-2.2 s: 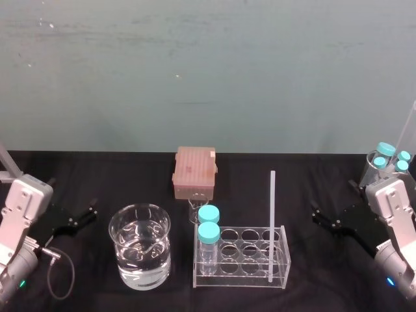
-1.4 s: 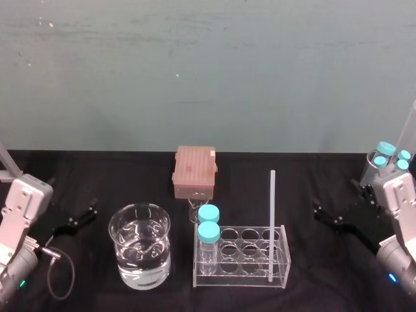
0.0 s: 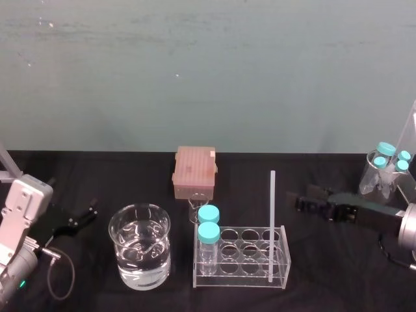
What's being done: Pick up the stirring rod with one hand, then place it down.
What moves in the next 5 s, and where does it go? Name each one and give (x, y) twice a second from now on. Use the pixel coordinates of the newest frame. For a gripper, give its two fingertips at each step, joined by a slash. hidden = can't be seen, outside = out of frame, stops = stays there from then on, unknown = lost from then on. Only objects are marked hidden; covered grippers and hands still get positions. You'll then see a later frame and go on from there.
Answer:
white stirring rod: (272, 226) (272, 226) (272, 226) (272, 226) (272, 226) (272, 226) (271, 224) (271, 216) (275, 185) (280, 155) (279, 130)
robot's right gripper: (285, 195)/(306, 189) (263, 207)/(284, 198) (253, 207)/(274, 195) (252, 208)/(273, 196) (253, 207)/(272, 196) (259, 204)/(268, 198) (265, 202)/(267, 201) (268, 193)/(269, 192) (281, 159)/(283, 158) (288, 133)/(290, 132) (278, 107)/(280, 106)

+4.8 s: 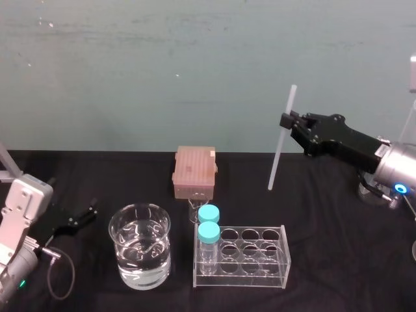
white stirring rod: (282, 137) (276, 128) (276, 129) (276, 130) (276, 130) (276, 130) (276, 130) (276, 130) (276, 130) (283, 123) (294, 158)
robot's right gripper: (282, 115)/(284, 113) (273, 107)/(276, 106) (275, 109)/(277, 108) (275, 109)/(277, 107) (275, 109)/(277, 107) (275, 109)/(277, 107) (275, 109)/(277, 107) (275, 109)/(277, 107) (275, 109)/(277, 107) (284, 100)/(286, 99) (295, 136)/(297, 134)

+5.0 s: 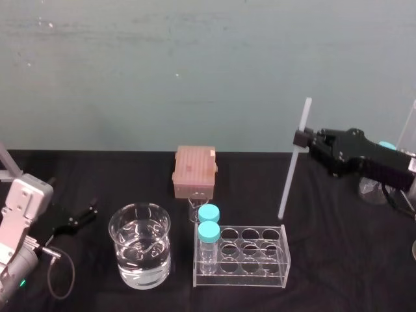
white stirring rod: (294, 158) (292, 187) (285, 196) (278, 204) (274, 212) (274, 218) (274, 220) (274, 223) (273, 227) (273, 230) (272, 231)
robot's right gripper: (295, 136)/(297, 134) (290, 164)/(292, 162) (283, 177)/(284, 175) (276, 182)/(278, 180) (270, 194)/(272, 191) (270, 198)/(271, 196) (270, 200)/(271, 198) (271, 203)/(272, 201) (270, 207)/(271, 205) (270, 211)/(271, 209) (270, 212)/(271, 210)

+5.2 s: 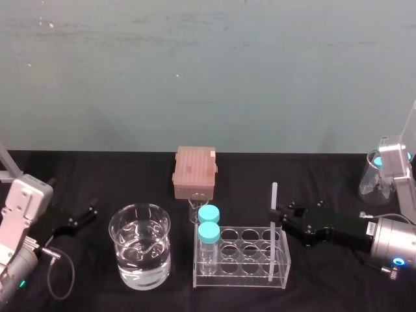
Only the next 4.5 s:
white stirring rod: (272, 231) (269, 231) (266, 230) (270, 227) (280, 229) (284, 231) stops
robot's right gripper: (269, 212)/(271, 209) (262, 217)/(272, 203) (260, 222)/(275, 199) (261, 208)/(275, 184) (274, 120)/(292, 101) (296, 107)/(330, 100) (301, 131)/(337, 126) (298, 135)/(333, 129) stops

